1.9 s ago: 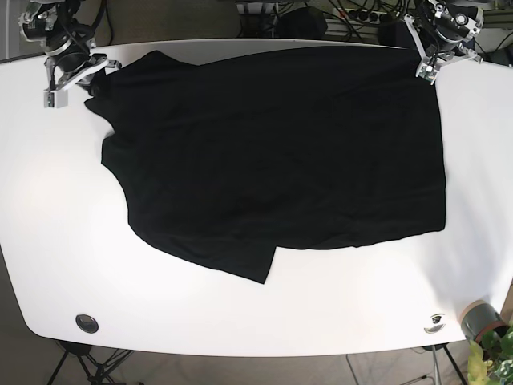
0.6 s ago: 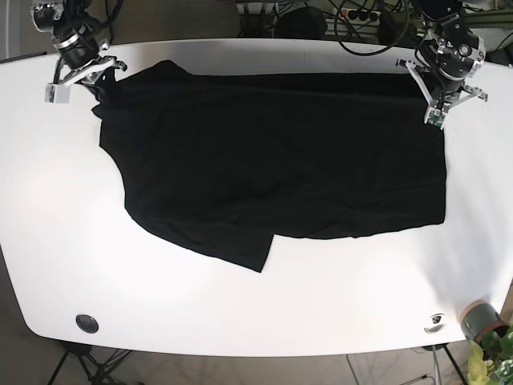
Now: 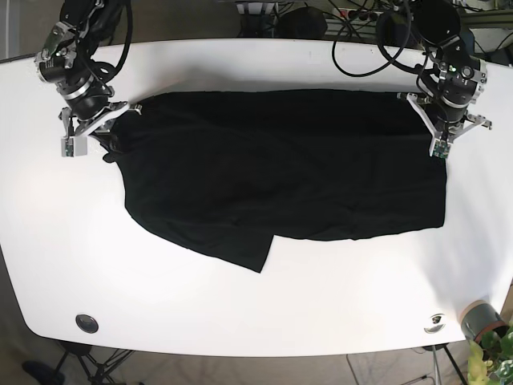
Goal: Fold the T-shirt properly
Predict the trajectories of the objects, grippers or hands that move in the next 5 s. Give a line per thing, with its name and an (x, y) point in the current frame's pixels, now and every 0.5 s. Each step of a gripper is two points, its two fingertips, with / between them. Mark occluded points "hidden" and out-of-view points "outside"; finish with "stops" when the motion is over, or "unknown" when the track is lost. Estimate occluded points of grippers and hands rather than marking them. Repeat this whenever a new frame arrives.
black T-shirt: (277, 167) (279, 170) (281, 172) (283, 174) (283, 174) (283, 174) (283, 171) (284, 156) (286, 132) (289, 126) (289, 126)
robot's left gripper: (434, 134)/(434, 134) (438, 149)/(437, 149) (438, 157)/(437, 157) (435, 172)/(409, 161) (431, 158)/(408, 146) (455, 138)/(431, 133) (449, 131)/(429, 128) (441, 104)/(440, 104) (451, 85)/(450, 85) (465, 91)/(447, 89) (465, 132)/(447, 129)
robot's right gripper: (123, 149)/(121, 149) (126, 171)/(124, 170) (140, 187)/(139, 187) (155, 191)/(121, 191) (130, 141)/(94, 142) (131, 134)/(98, 133) (131, 129)/(119, 129) (116, 109)/(114, 109) (112, 84)/(109, 83) (122, 86)/(93, 85) (145, 136)/(113, 140)

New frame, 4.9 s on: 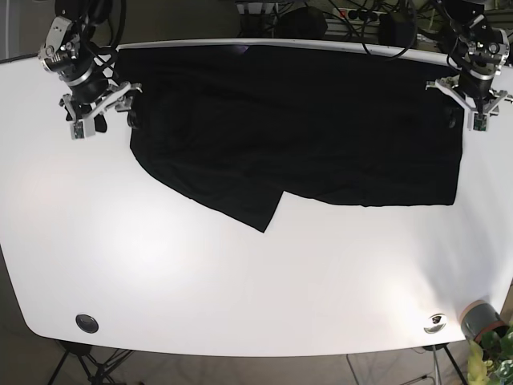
robot's left gripper: (468, 124)/(450, 121) (455, 154)/(436, 150) (442, 157)/(424, 152) (442, 157)/(424, 152) (444, 165)/(426, 161) (449, 181)/(432, 178) (481, 197)/(451, 203) (464, 198)/(435, 203) (444, 203)/(429, 204) (439, 201)/(438, 202) (449, 203)/(448, 203)
robot's right gripper: (137, 126)/(105, 129) (165, 170)/(135, 177) (182, 202)/(159, 210) (206, 191)/(182, 201) (211, 188)/(194, 194) (212, 183)/(205, 186) (209, 183)/(207, 184) (210, 184)/(207, 184) (209, 191)/(207, 192) (207, 202)/(205, 203) (187, 215)/(185, 216)

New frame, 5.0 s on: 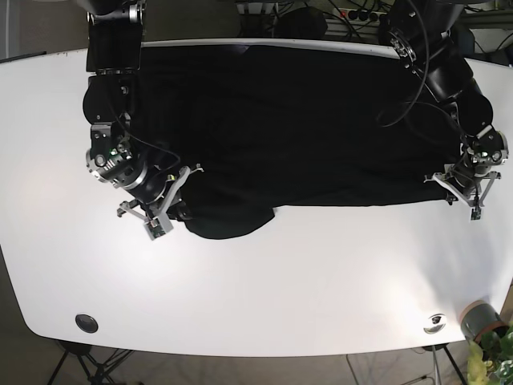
black T-shirt: (292, 129) (293, 126) (292, 111) (288, 98) (287, 94) (287, 89) (287, 87) (287, 87) (285, 107) (273, 134) (273, 134)
robot's left gripper: (449, 203)/(448, 203) (455, 195)/(454, 195) (462, 171)/(461, 171) (461, 135)/(460, 135) (460, 123)/(459, 123) (458, 114)/(457, 113) (470, 127)/(449, 122) (453, 116)/(436, 111) (450, 126)/(435, 123) (433, 147)/(418, 143) (433, 147)/(418, 143)
robot's right gripper: (187, 215)/(185, 216) (164, 211)/(161, 212) (155, 174)/(152, 175) (160, 133)/(158, 134) (162, 112)/(159, 113) (155, 110)/(153, 110) (175, 119)/(141, 125) (209, 108)/(176, 117) (201, 131)/(171, 137) (167, 173)/(135, 181) (166, 202)/(136, 207)

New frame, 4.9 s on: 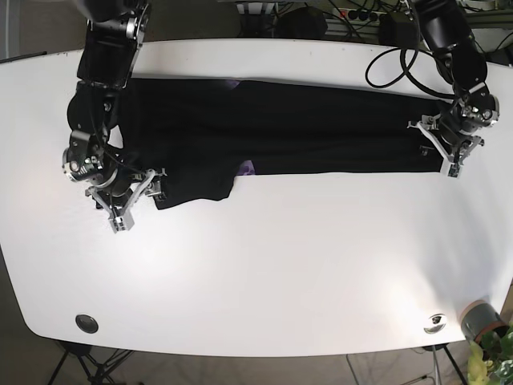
robot's left gripper: (433, 147)/(418, 143) (433, 147)/(418, 143) (433, 147)/(418, 143) (433, 147)/(417, 143) (433, 147)/(417, 143) (433, 147)/(417, 143) (433, 148)/(418, 144) (451, 167)/(424, 161) (479, 150)/(452, 152) (466, 136)/(442, 139) (451, 138)/(427, 140)
robot's right gripper: (163, 200)/(132, 205) (184, 196)/(154, 202) (174, 204)/(172, 205) (141, 168)/(139, 168) (147, 144)/(142, 145) (160, 145)/(125, 147) (204, 120)/(173, 126) (208, 125)/(177, 133) stops

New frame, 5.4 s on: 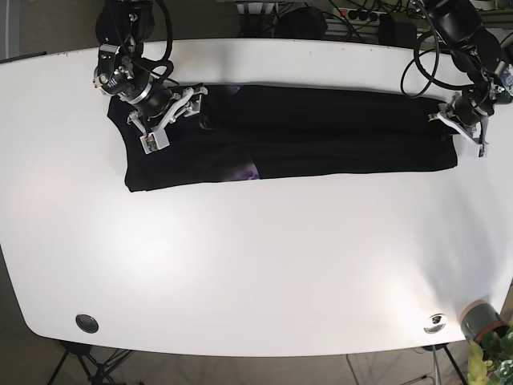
black T-shirt: (274, 134) (268, 135) (255, 135) (242, 136) (234, 136) (234, 136) (234, 136) (234, 136) (233, 137) (230, 139) (226, 141)
robot's left gripper: (438, 135)/(435, 136) (411, 152)/(408, 151) (329, 149)/(326, 148) (292, 152)/(290, 151) (293, 157)/(274, 150) (274, 168)/(249, 150) (358, 172)/(334, 158) (364, 144)/(363, 143) (360, 138)/(359, 137) stops
robot's right gripper: (208, 126)/(177, 134) (208, 126)/(177, 134) (208, 126)/(177, 134) (208, 126)/(177, 134) (208, 126)/(177, 134) (197, 146)/(166, 153) (124, 154)/(97, 150) (127, 141)/(106, 133) (158, 141)/(136, 136) (169, 141)/(147, 138) (151, 144)/(148, 144)

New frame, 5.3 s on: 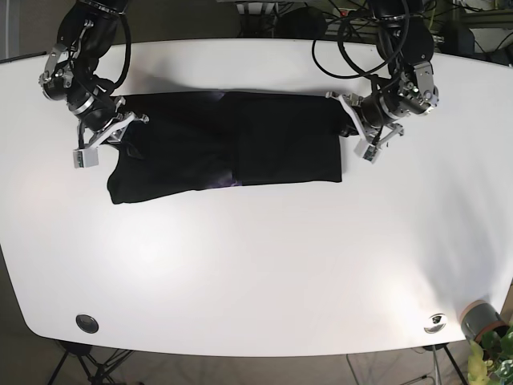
black T-shirt: (224, 143) (226, 145) (227, 147) (227, 149) (226, 150) (226, 150) (226, 150) (235, 145) (237, 143) stops
robot's left gripper: (338, 135)/(337, 135) (289, 132)/(288, 132) (280, 133)/(279, 132) (280, 132)/(279, 132) (280, 133)/(280, 132) (282, 137)/(281, 136) (301, 157)/(300, 157) (369, 177)/(368, 176) (313, 163)/(312, 162) (277, 138)/(276, 137) (283, 132)/(282, 131)
robot's right gripper: (142, 155)/(139, 155) (164, 158)/(161, 158) (218, 149)/(215, 150) (251, 152)/(248, 153) (258, 164)/(235, 167) (239, 156)/(214, 163) (243, 133)/(219, 139) (278, 115)/(255, 128) (227, 167)/(213, 172) (196, 194)/(189, 195) (181, 181)/(175, 182)

